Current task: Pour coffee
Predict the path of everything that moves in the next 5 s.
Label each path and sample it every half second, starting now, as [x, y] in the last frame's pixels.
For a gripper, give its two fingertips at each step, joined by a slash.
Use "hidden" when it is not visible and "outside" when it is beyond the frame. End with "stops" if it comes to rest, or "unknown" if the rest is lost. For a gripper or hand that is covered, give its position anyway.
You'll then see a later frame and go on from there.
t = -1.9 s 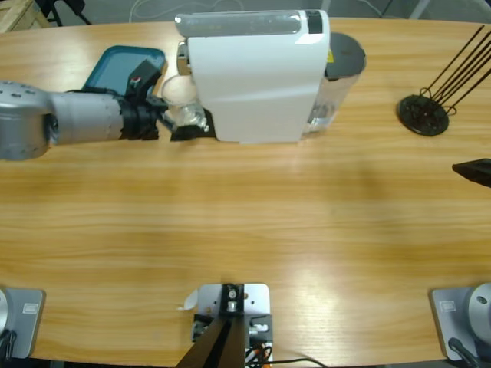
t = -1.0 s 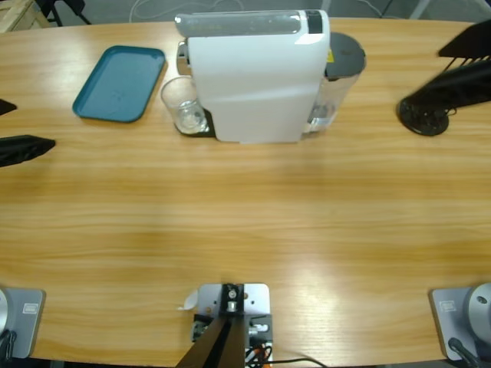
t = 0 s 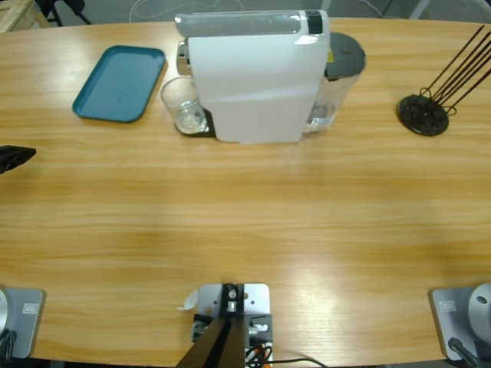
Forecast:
left gripper: [37, 151]/[0, 115] [42, 152]/[4, 117] [48, 152]/[8, 118] [49, 153]/[8, 119] [54, 154]/[13, 121] [58, 156]/[18, 122] [62, 155]/[21, 123] [67, 149]/[26, 118] [77, 143]/[36, 114] [82, 145]/[42, 116] [91, 150]/[51, 119]
right gripper: outside outside [311, 3]/[314, 0] [311, 5]/[314, 2] [311, 8]/[313, 5] outside outside outside [381, 108]/[408, 74] [375, 152]/[407, 105] [375, 178]/[409, 127]

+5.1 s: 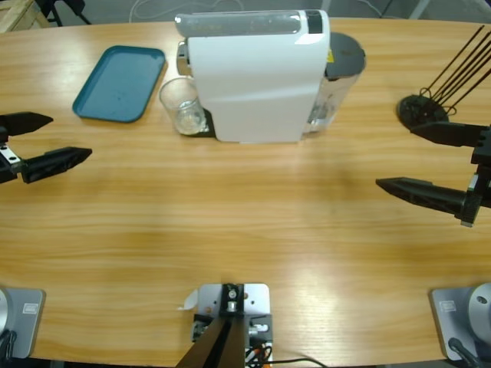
left gripper: [93, 151]/[54, 120] [96, 155]/[58, 122] [100, 159]/[63, 124] [102, 162]/[66, 126] [102, 162]/[66, 126] [102, 162]/[66, 126] [102, 162]/[66, 126] [102, 160]/[66, 125] [129, 144]/[93, 113] [156, 127]/[120, 100] [182, 114]/[147, 91]
right gripper: [375, 181]/[410, 130] [375, 181]/[409, 131] [375, 181]/[409, 132] [374, 181]/[409, 132] [374, 182]/[408, 132] [374, 182]/[408, 133] [374, 182]/[408, 133] [373, 182]/[407, 133] [371, 182]/[405, 134] [368, 183]/[402, 135] [366, 183]/[400, 136]

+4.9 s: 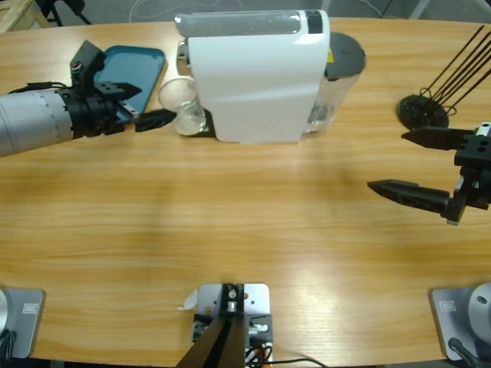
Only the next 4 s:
clear glass cup: [182, 106] [182, 106] [183, 105] [168, 97] [127, 80] [97, 69] [106, 76] stops
left gripper: [177, 114]/[142, 90] [195, 112]/[163, 89] [201, 106]/[173, 86] [185, 94]/[161, 80] [145, 73]/[120, 65] [115, 59]/[89, 56] [123, 71]/[95, 67] [107, 75]/[72, 64] [80, 73]/[40, 53]

